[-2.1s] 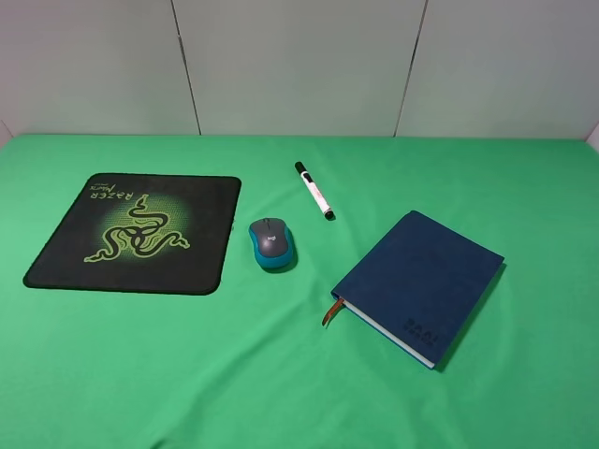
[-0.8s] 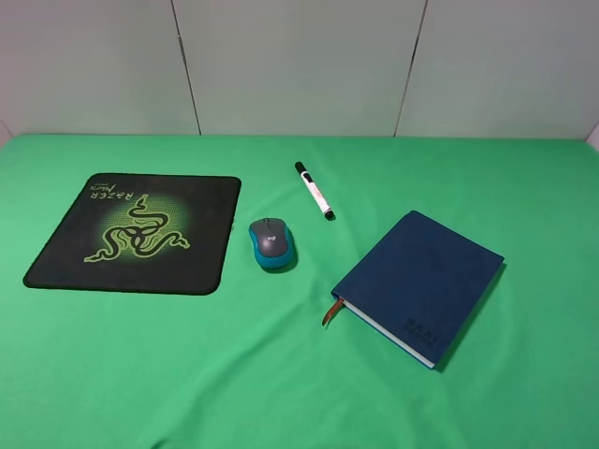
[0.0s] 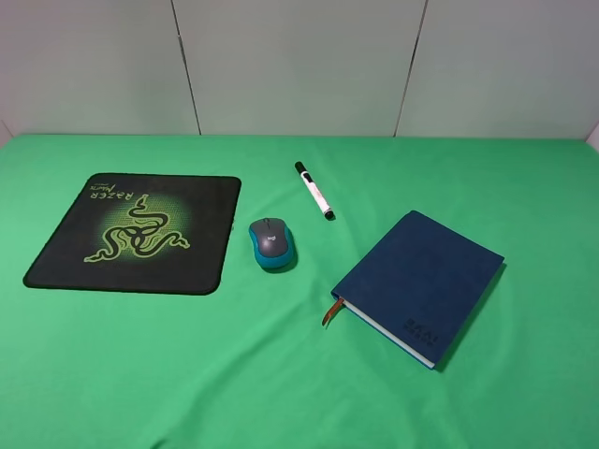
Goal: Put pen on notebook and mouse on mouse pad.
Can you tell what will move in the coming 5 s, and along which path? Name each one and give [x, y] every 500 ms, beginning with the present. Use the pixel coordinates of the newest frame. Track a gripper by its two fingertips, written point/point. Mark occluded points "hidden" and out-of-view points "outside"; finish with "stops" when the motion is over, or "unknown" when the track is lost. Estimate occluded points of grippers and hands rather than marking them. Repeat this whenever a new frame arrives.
gray and teal computer mouse: [271, 243] [271, 243] [271, 243] [271, 243] [271, 243] [271, 243] [271, 243] [270, 243] [258, 228] [237, 197] [190, 190]
left gripper: outside outside [68, 182]/[163, 181] [165, 223]/[252, 221] [213, 247]/[292, 236] [230, 253]/[304, 240] [240, 256]/[308, 244] [243, 258]/[295, 249] [238, 242]/[279, 236] [215, 209]/[259, 206] [167, 200]/[214, 198]

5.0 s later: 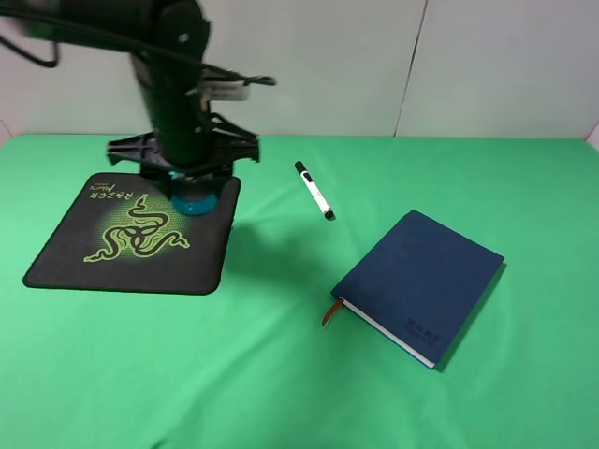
gray and teal computer mouse: [194, 188] [148, 208] [144, 228] [147, 232] stops
left gripper: [170, 198]/[218, 196] [125, 221]/[170, 215] [122, 239]/[165, 232] [114, 243]/[172, 235] [98, 239]/[176, 230] [40, 175]/[137, 169] [0, 138]/[93, 131] outside outside outside outside

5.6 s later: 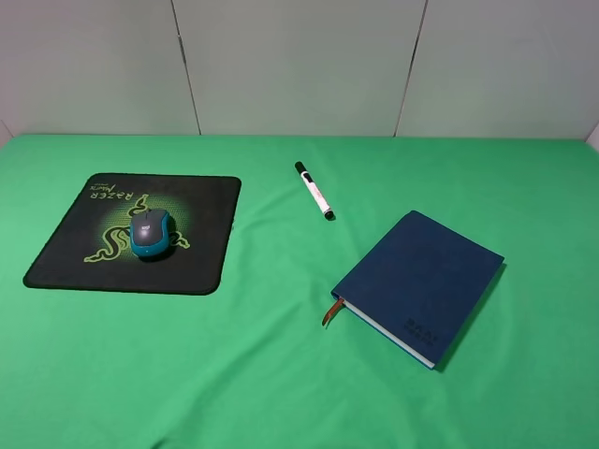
right gripper: outside outside outside [486, 120]/[540, 86] [347, 145]/[404, 111] [314, 166]/[367, 141] [300, 184]/[349, 160] [297, 200]/[341, 178] [303, 206]/[335, 188] [314, 202]/[324, 195] [318, 194]/[328, 187]

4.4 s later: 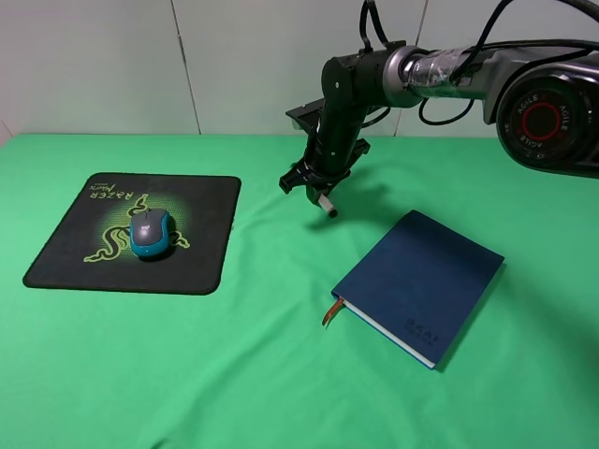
white marker pen with black cap: [316, 193] [318, 192] [332, 154] [368, 124] [408, 169] [426, 228] [429, 269] [419, 282] stops
right gripper: [314, 203]/[324, 195] [315, 200]/[326, 193] [329, 164]/[341, 156] [365, 135]/[378, 128] [402, 179]/[417, 172] [420, 240]/[435, 234] [424, 284]/[439, 278] [414, 297]/[430, 290] [389, 291]/[455, 283] [388, 288]/[459, 288] [416, 268]/[501, 261]

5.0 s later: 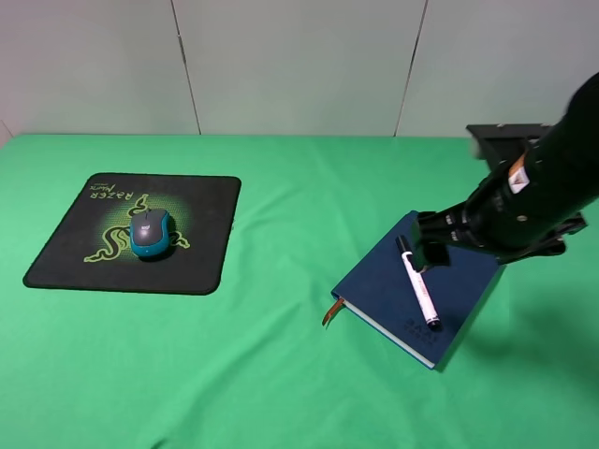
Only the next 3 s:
right gripper: [416, 268]/[501, 261] [485, 262]/[584, 247] [578, 292]/[597, 282] outside outside outside outside

